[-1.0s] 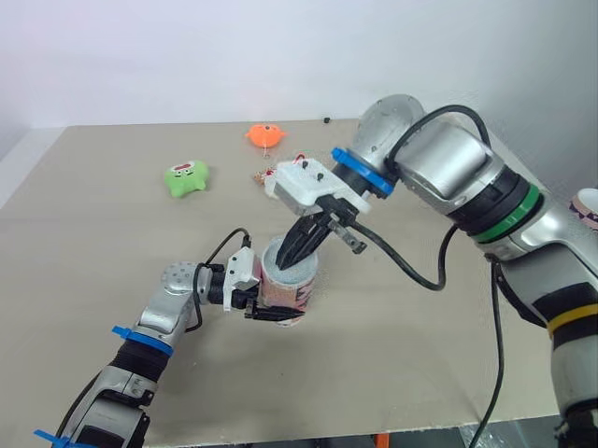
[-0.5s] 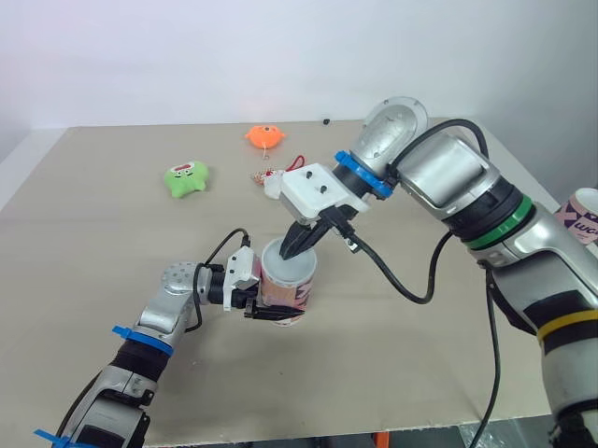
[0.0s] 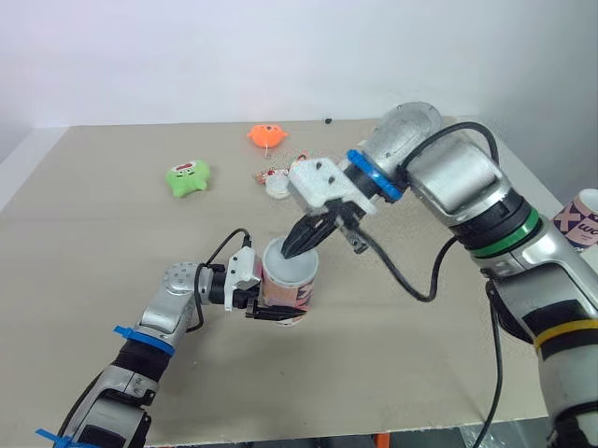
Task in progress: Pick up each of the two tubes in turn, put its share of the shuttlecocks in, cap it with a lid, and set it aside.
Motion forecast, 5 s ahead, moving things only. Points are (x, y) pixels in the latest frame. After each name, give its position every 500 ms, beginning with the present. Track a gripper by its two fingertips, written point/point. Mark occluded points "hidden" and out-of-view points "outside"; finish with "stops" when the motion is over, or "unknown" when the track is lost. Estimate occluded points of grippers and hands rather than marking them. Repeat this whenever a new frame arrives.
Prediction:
pink shuttlecock tube with white lid: (286, 284) (285, 282) (284, 282) (283, 283) (281, 284) (277, 284) (276, 279) (325, 245) (390, 238) (455, 231) (493, 227)
left gripper: (306, 313)/(300, 272) (306, 311)/(298, 271) (280, 310)/(271, 268) (247, 308)/(237, 265) (215, 307)/(203, 262) (211, 316)/(198, 267) (223, 309)/(208, 258) (263, 282)/(246, 233) (291, 267)/(275, 221) (320, 252)/(304, 209) (337, 244)/(321, 202)
right gripper: (285, 259)/(281, 253) (348, 241)/(347, 236) (347, 261)/(349, 246) (329, 290)/(334, 264) (312, 320)/(320, 281) (283, 324)/(288, 282) (274, 313)/(282, 277) (315, 274)/(323, 255) (365, 269)/(384, 254) (415, 264)/(446, 253) (445, 260)/(482, 252)

